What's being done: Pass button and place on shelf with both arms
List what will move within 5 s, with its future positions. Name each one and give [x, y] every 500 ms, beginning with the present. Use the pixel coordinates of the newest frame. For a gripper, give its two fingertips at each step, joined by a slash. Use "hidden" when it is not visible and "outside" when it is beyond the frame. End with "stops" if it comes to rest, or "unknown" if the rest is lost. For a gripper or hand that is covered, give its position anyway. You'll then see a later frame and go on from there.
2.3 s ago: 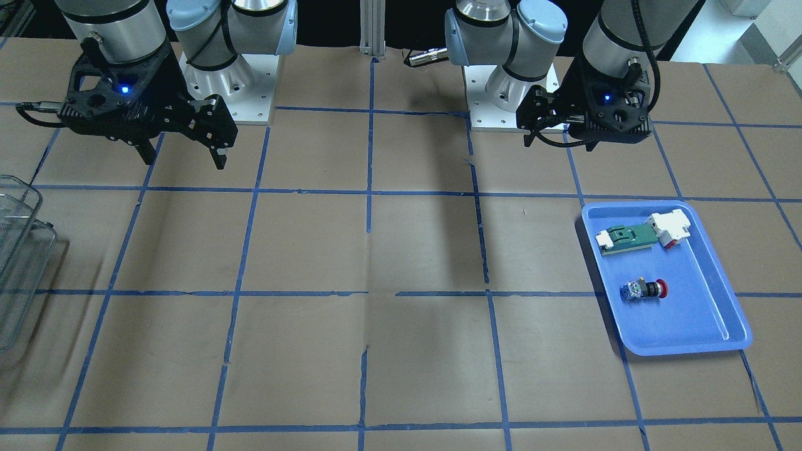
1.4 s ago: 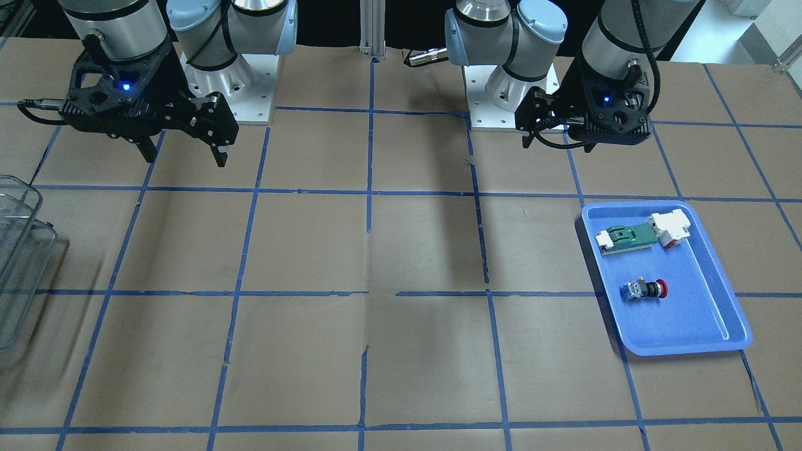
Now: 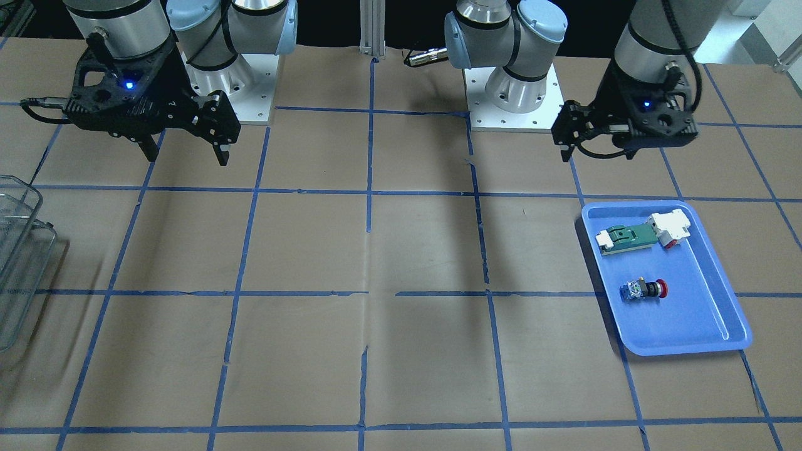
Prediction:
robot's left gripper: [622, 155]/[565, 157] [702, 164]/[662, 188] [717, 197]/[719, 235] [695, 233]/[714, 274] [688, 248]/[712, 289] [677, 263]/[701, 303] [663, 267]/[684, 307] [651, 270]/[669, 309] [647, 273]/[663, 308] [651, 282]/[659, 299] [645, 275]/[653, 294]

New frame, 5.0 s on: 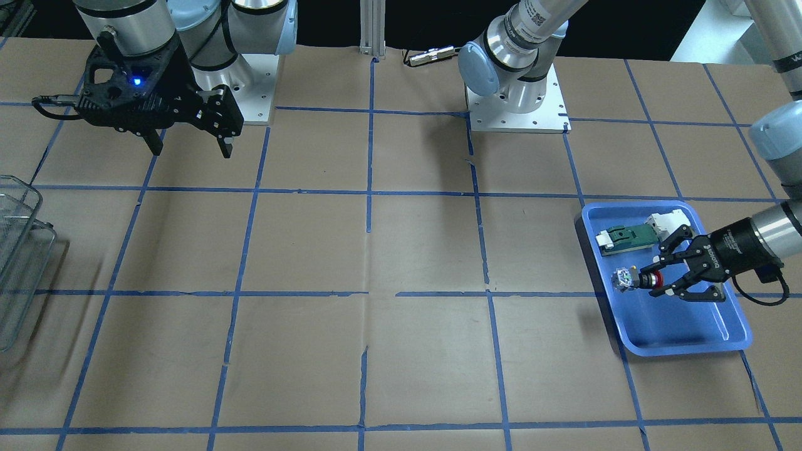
red-capped push button: [637, 279] [551, 256] [461, 230] [380, 201] [346, 186] [312, 171] [293, 160] [287, 153] [282, 147] [279, 142] [278, 139]
robot's left gripper: [643, 274]/[651, 293] [578, 258]/[585, 281] [469, 220]/[474, 244] [383, 196]/[387, 221] [333, 178]/[336, 202] [317, 162]/[319, 185] [310, 154]/[312, 178] [305, 149]/[307, 172] [302, 143]/[303, 166] [299, 139]/[300, 162] [298, 135]/[299, 158]
robot's right gripper: [227, 155]/[164, 153] [248, 131]/[186, 149] [246, 123]/[197, 160] [249, 126]/[217, 170] [259, 125]/[247, 171] [255, 125]/[250, 169] [258, 127]/[245, 172] [265, 128]/[245, 175] [269, 127]/[250, 173] [276, 126]/[258, 173] [284, 132]/[269, 176]

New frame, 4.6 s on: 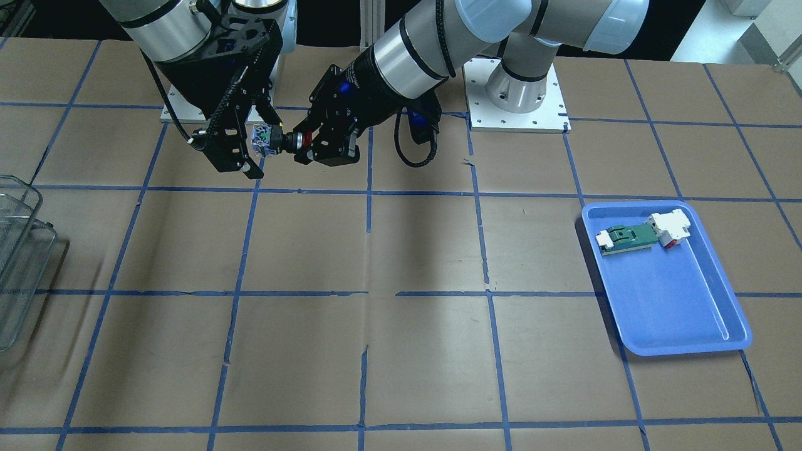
red-capped push button: [278, 140] [278, 138] [278, 136] [279, 135] [280, 134] [279, 136] [276, 139] [234, 151] [132, 172] [4, 192] hidden
robot's left gripper: [298, 137]/[300, 161] [298, 134]/[299, 158] [297, 134]/[299, 158] [299, 134]/[300, 157] [298, 129]/[301, 159] [306, 134]/[310, 164] [332, 145]/[339, 180] [426, 192]/[434, 237] [519, 209]/[502, 245] [574, 172]/[530, 194] [592, 128]/[542, 148]
robot's right gripper: [277, 128]/[260, 175] [286, 134]/[272, 175] [284, 145]/[278, 166] [284, 146]/[278, 165] [283, 149]/[278, 165] [283, 151]/[279, 164] [282, 151]/[278, 164] [258, 162]/[253, 175] [145, 185]/[136, 199] [3, 202]/outside outside

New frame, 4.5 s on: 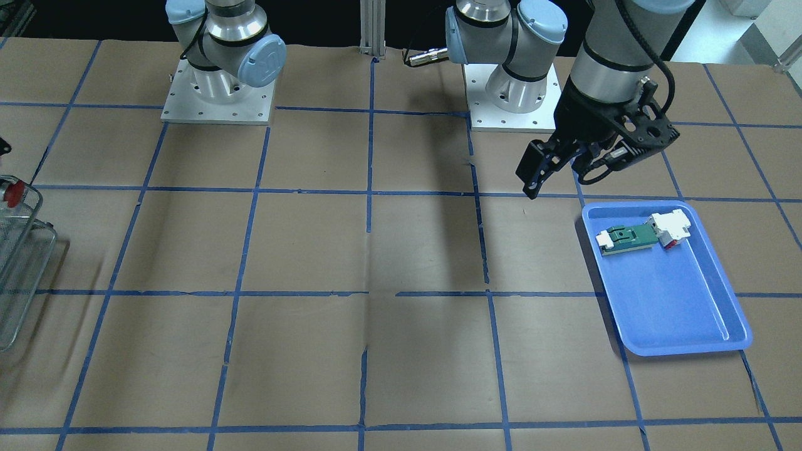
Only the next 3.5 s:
robot's left gripper: [574, 173]/[530, 195] [592, 128]/[542, 148] [581, 132]/[526, 140] [567, 133]/[511, 128] [574, 131]/[517, 122] [585, 125]/[529, 124] [592, 130]/[538, 130] [589, 131]/[535, 131]
robot's right gripper: [6, 201]/outside outside outside outside [40, 172]/outside [163, 158]/[108, 197] [214, 164]/[147, 186] [224, 171]/[157, 175]

